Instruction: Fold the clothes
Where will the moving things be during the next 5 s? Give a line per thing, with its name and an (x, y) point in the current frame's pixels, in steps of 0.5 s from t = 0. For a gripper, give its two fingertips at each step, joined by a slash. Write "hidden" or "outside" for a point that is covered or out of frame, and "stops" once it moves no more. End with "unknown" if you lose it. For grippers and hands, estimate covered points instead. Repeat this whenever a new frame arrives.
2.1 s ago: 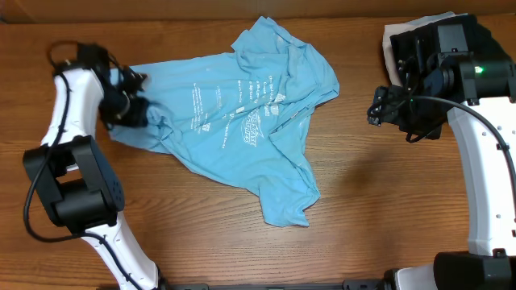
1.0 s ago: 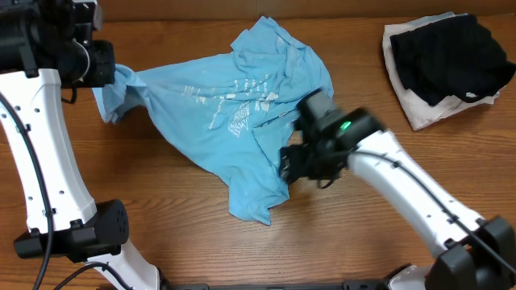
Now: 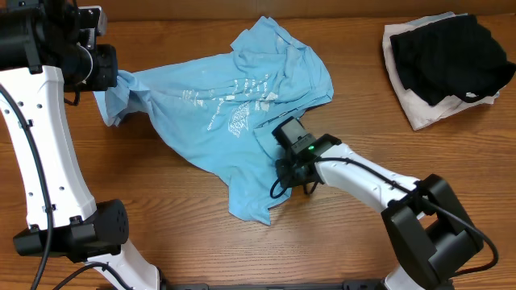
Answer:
light blue T-shirt: (235, 112) (238, 112) (241, 112) (243, 112) (244, 113) (244, 113) (241, 107) (234, 77) (241, 204) (246, 151) (247, 47)
robot's left gripper: (109, 85)/(109, 85) (112, 89)/(112, 89) (139, 100)/(139, 100) (146, 102)/(147, 102) (146, 101)/(146, 101) (146, 102)/(146, 102) (130, 90)/(130, 90) (55, 65)/(55, 65) outside (15, 22)/(16, 22) outside
robot's right gripper: (292, 176)/(292, 176) (352, 171)/(353, 171) (322, 181)/(343, 187) (304, 226)/(323, 230) (301, 232)/(317, 235) (306, 233)/(306, 233) (346, 152)/(346, 152) (510, 77)/(510, 77) outside outside outside

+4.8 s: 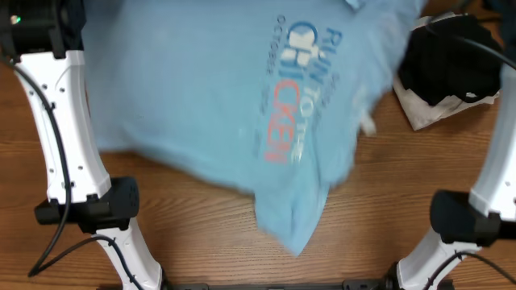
light blue T-shirt: (250, 93) (248, 33) (252, 34) (256, 72) (261, 111) (263, 139) (260, 142) (256, 140) (255, 136) (254, 130) (253, 129)
robot's left gripper: outside outside (104, 54)/(104, 54) (121, 101)/(122, 101) (138, 159)/(139, 159) (153, 212)/(153, 212) (153, 218)/(153, 218) (161, 227)/(161, 227) (147, 223)/(147, 223) (129, 206)/(129, 206) (127, 190)/(127, 190)
robot's right gripper: outside outside (413, 19)/(413, 19) (412, 71)/(412, 71) (418, 144)/(418, 144) (413, 199)/(413, 199) (406, 158)/(406, 158) (390, 132)/(390, 132) (388, 118)/(388, 118) (384, 103)/(384, 103) (367, 97)/(367, 97)

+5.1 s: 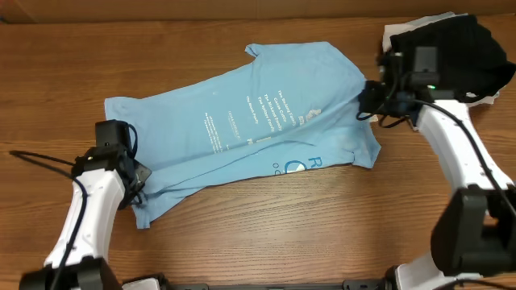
robot's left gripper: (128, 188)/(128, 188) (109, 185)/(140, 158) (135, 201)/(169, 177) (149, 221)/(182, 198) (133, 216)/(167, 195) (122, 207)/(155, 187) (133, 194)/(133, 194) (92, 164)/(92, 163) (85, 154)/(85, 154) (90, 163)/(90, 163) (112, 199)/(112, 199)
robot's right gripper: (360, 99)/(360, 99) (349, 103)/(374, 107) (356, 120)/(384, 128) (352, 140)/(379, 149) (353, 137)/(378, 146) (353, 136)/(378, 146) (353, 137)/(378, 146) (351, 149)/(373, 158) (351, 162)/(352, 162) (371, 173)/(371, 173) (376, 184)/(376, 184)

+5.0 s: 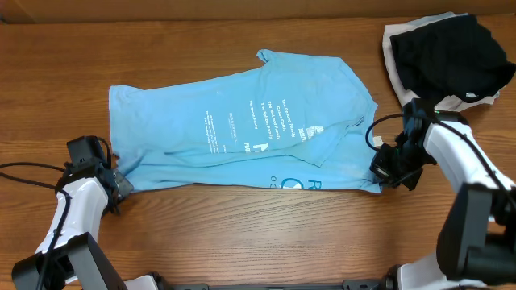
robot's left gripper: (112, 199)/(112, 199) (96, 210)/(111, 197) (92, 170)/(122, 151) (133, 148)/(158, 144) (138, 149)/(162, 146) (139, 148)/(160, 146) stops
robot's right gripper: (376, 184)/(376, 184) (374, 171)/(396, 186) (345, 148)/(367, 158) (336, 149)/(357, 159) (317, 159)/(333, 165) (316, 162)/(320, 163) (321, 163)/(330, 166) (321, 165)/(328, 167) (321, 158)/(322, 158) (313, 117)/(313, 117) (303, 100)/(329, 108)

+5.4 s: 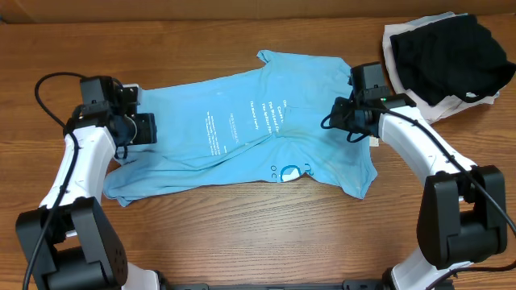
light blue T-shirt: (254, 131) (255, 132) (258, 140) (263, 153) stops
robot's left gripper: (134, 130)/(155, 128) (144, 114)/(167, 113) (143, 107)/(166, 105) (125, 112)/(162, 110) (114, 65)/(156, 68) (128, 52)/(162, 54) (131, 69)/(165, 70) (139, 79)/(165, 80) (155, 81)/(156, 81) (154, 94)/(154, 94) (154, 97)/(154, 97)
robot's right gripper: (339, 119)/(339, 119) (343, 144)/(343, 144) (349, 176)/(349, 176) (350, 211)/(350, 211) (348, 132)/(382, 146) (355, 93)/(388, 101) (355, 96)/(386, 102) (358, 94)/(384, 100) (359, 77)/(377, 81) (335, 76)/(354, 79) (330, 96)/(349, 98)

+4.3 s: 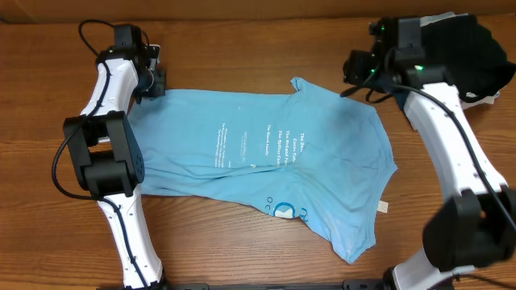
light blue T-shirt: (265, 155) (265, 156) (265, 156) (265, 156) (264, 160) (262, 164) (262, 164) (261, 164) (263, 154) (266, 135) (268, 137)
robot's left gripper: (154, 88)/(154, 88) (154, 97)/(154, 97) (154, 97)/(154, 97) (154, 98)/(154, 98) (154, 99)/(154, 99) (154, 98)/(155, 98) (154, 97)/(155, 97) (154, 97)/(154, 97) (154, 98)/(154, 98) (139, 66)/(142, 66) (141, 88)/(141, 88)
robot's right gripper: (344, 68)/(363, 71) (330, 91)/(350, 93) (335, 96)/(345, 96) (339, 104)/(339, 104) (302, 162)/(308, 162) (307, 137)/(327, 139) (294, 128)/(312, 127) (296, 125)/(302, 124) (301, 114)/(301, 114) (341, 47)/(341, 47) (349, 107)/(349, 107)

